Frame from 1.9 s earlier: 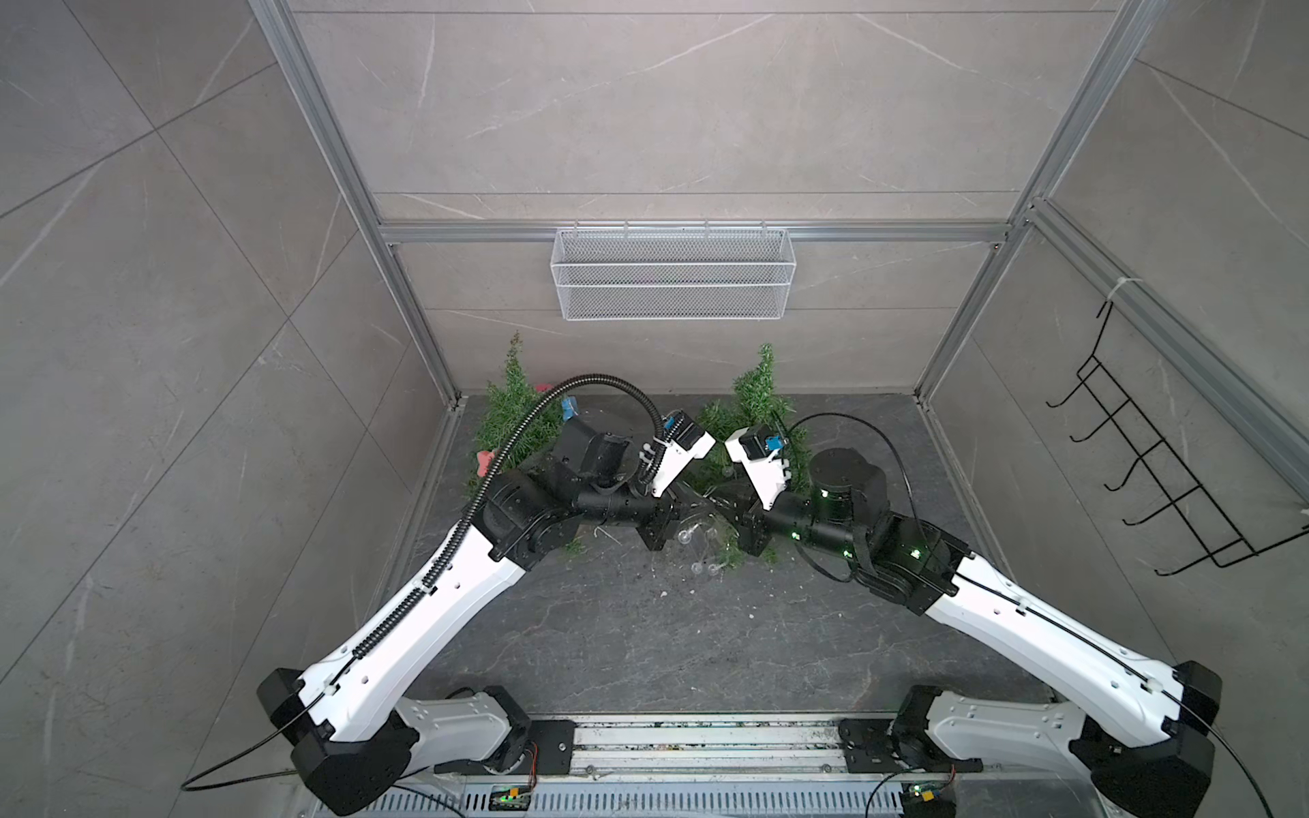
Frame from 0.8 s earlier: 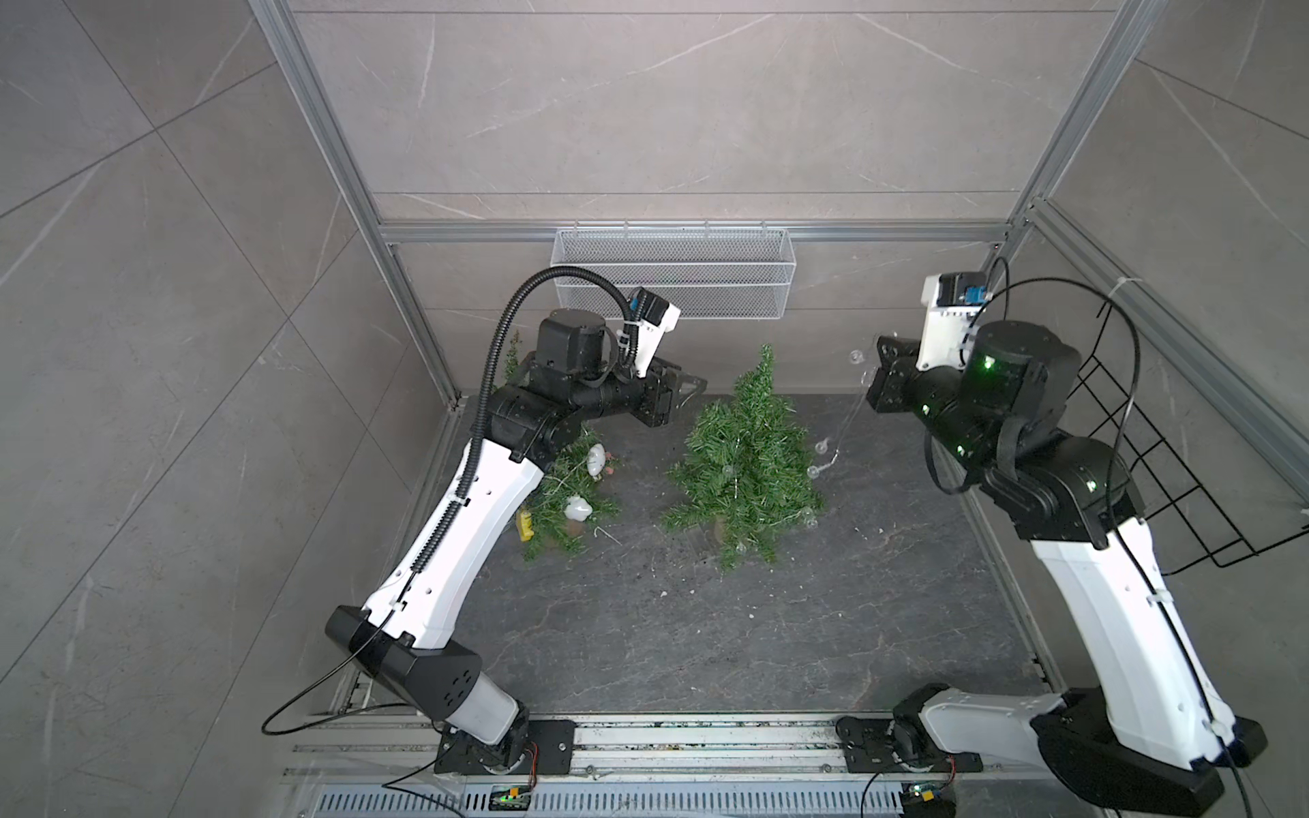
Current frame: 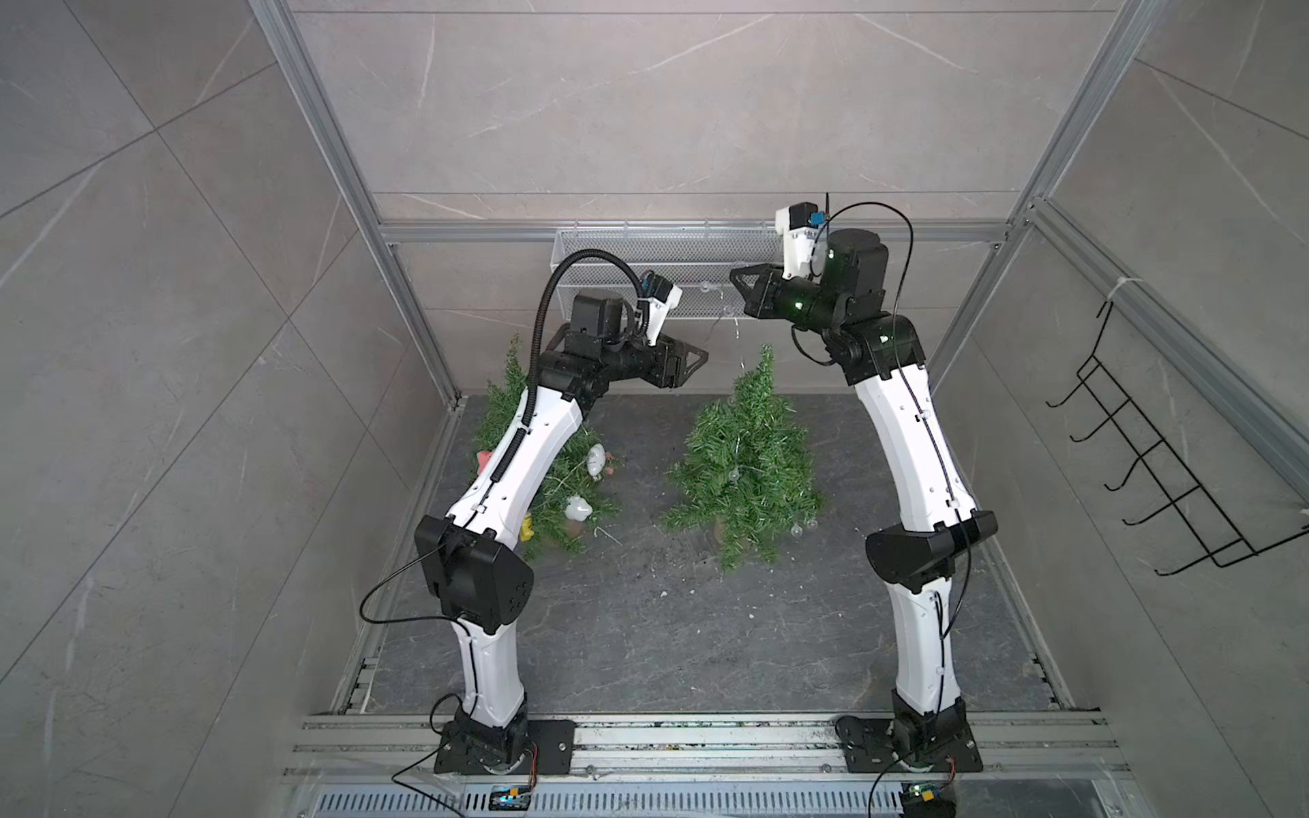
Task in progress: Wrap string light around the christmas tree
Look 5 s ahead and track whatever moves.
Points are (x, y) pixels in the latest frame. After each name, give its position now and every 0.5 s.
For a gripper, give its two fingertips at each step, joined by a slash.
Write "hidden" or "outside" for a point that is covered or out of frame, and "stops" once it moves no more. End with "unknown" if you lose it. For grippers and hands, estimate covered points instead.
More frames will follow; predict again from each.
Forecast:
clear bulb string light: (744, 405) (736, 409) (736, 410) (736, 411) (736, 411) (735, 414) (728, 428) (726, 433) (732, 456) (739, 485) (744, 498)
robot's left gripper: (680, 345)/(706, 356) (687, 351)/(713, 364) (687, 366)/(711, 379) (706, 351)/(723, 360) (693, 352)/(694, 353) (688, 336)/(689, 337) (682, 335)/(683, 336) (671, 316)/(672, 317) (684, 396)/(685, 397) (702, 485)/(703, 486) (725, 502)/(726, 502)
robot's right gripper: (732, 274)/(733, 274) (709, 280)/(709, 280) (704, 284)/(705, 284) (701, 289)/(702, 289) (702, 291)/(703, 292) (708, 295)/(709, 295) (716, 303)/(725, 305) (756, 321)/(769, 325) (800, 377)/(815, 381) (791, 447)/(805, 447) (793, 525)/(807, 521)

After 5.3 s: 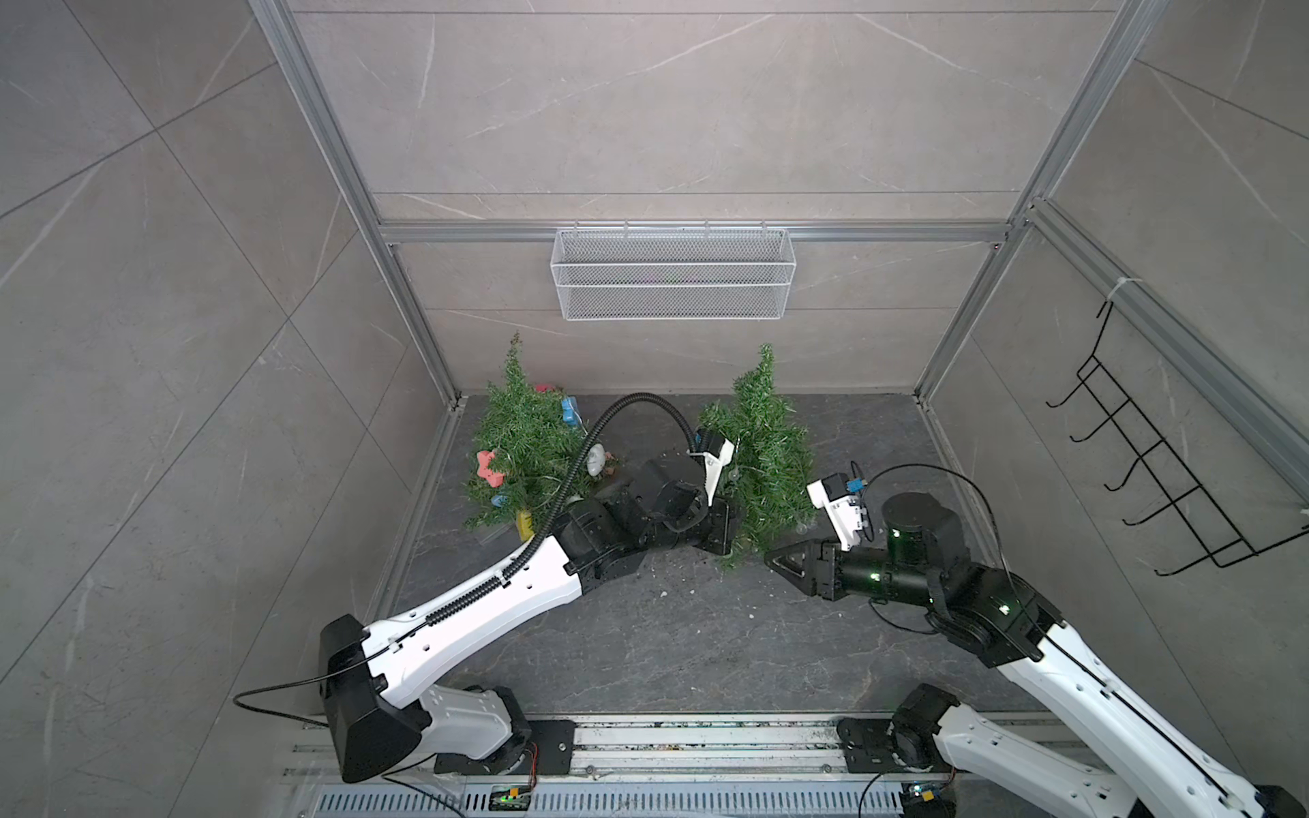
clear bulb string light: (747, 503) (747, 503) (747, 503) (747, 503) (757, 503) (766, 483) stops
robot's left gripper: (742, 513)/(744, 513) (748, 517)/(749, 517) (749, 518)/(750, 518) (745, 515)/(754, 515) (690, 465)/(712, 465) (679, 460)/(701, 460) (681, 461)/(703, 462) (673, 472)/(697, 477) (664, 541)/(689, 554) (625, 571)/(651, 577) (537, 586)/(563, 573)
robot's right gripper: (764, 558)/(777, 555) (726, 556)/(744, 548) (725, 538)/(736, 531) (740, 532)/(741, 532) (799, 500)/(800, 499) (809, 433)/(811, 433) (780, 446)/(781, 446) (788, 457)/(814, 448) (821, 486)/(849, 486) stops

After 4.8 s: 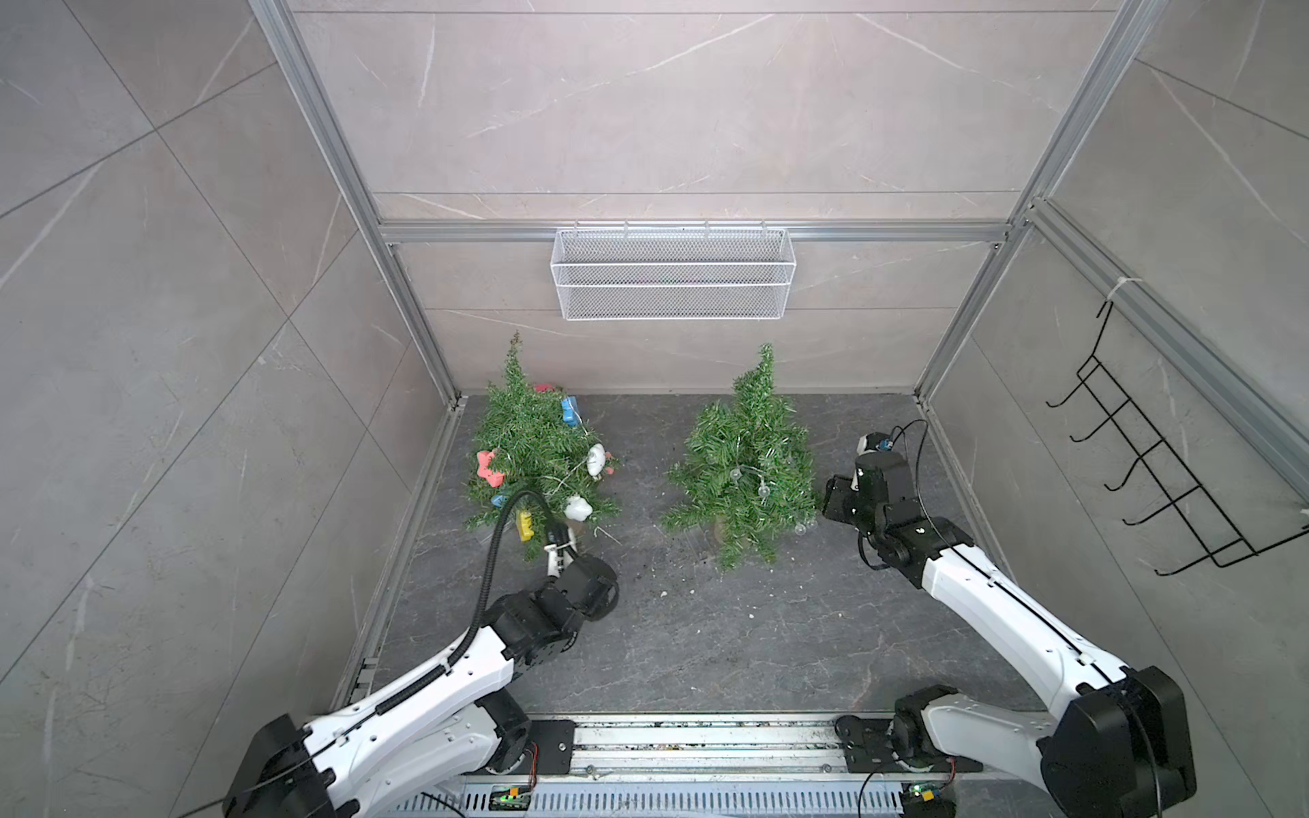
small christmas tree with colorful ornaments: (538, 458) (538, 458) (536, 457) (539, 452) (546, 444) (567, 429) stops
robot's left gripper: (567, 583)/(593, 576) (515, 590)/(538, 575) (464, 572)/(490, 553) (464, 543)/(492, 528) (492, 527)/(518, 515) (512, 507)/(538, 498) (509, 523)/(542, 510) (486, 537)/(522, 521) (494, 539)/(528, 525) (498, 542)/(535, 534) (497, 523)/(539, 518)
robot's right gripper: (828, 484)/(850, 489) (831, 482)/(853, 487) (839, 489)/(865, 497) (843, 490)/(870, 499) (843, 489)/(870, 498) (844, 489)/(871, 498) (843, 489)/(869, 498) (840, 489)/(865, 497) (852, 491)/(884, 498) (849, 503)/(882, 508) (829, 500)/(875, 503)

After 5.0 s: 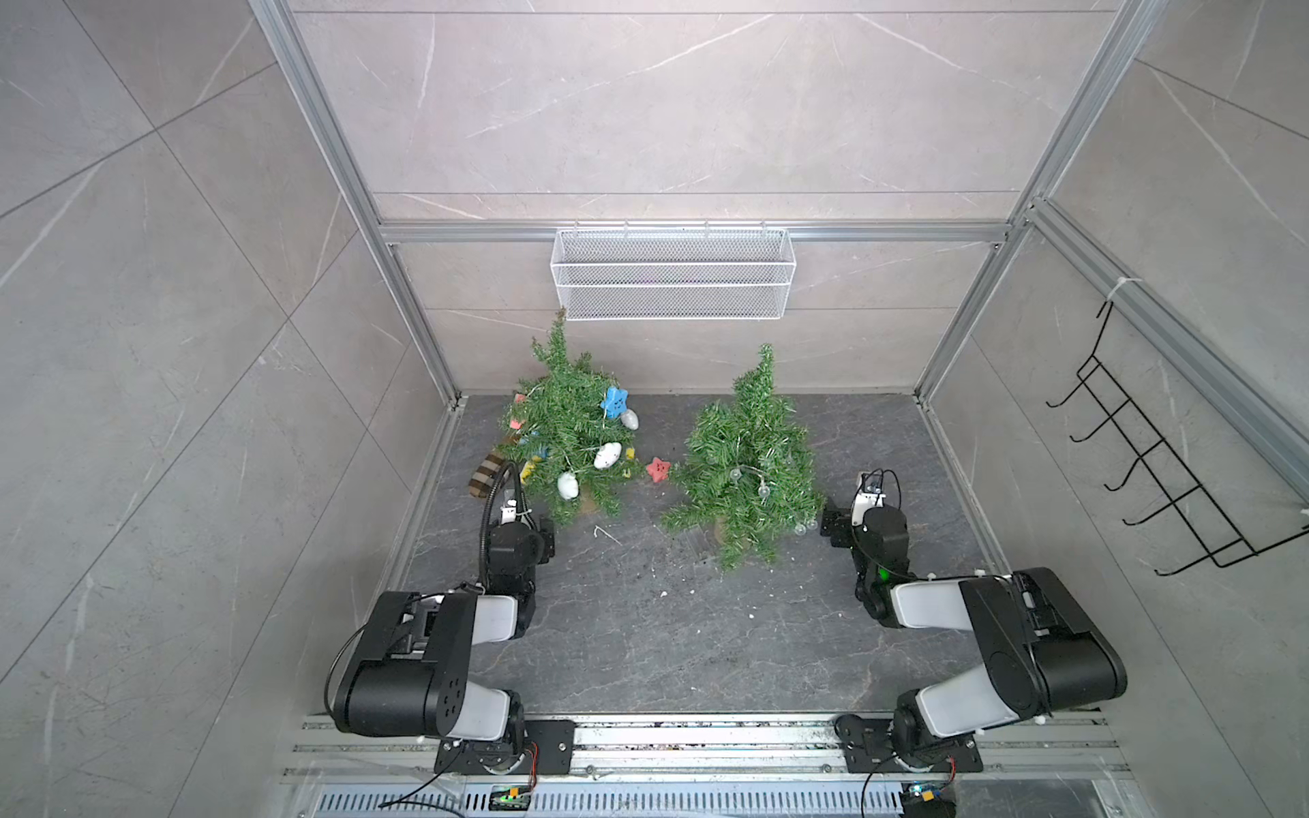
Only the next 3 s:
robot's right gripper: (829, 500)/(875, 503) (827, 499)/(877, 502) (827, 499)/(877, 502) (830, 462)/(887, 462) (825, 508)/(874, 508) stops

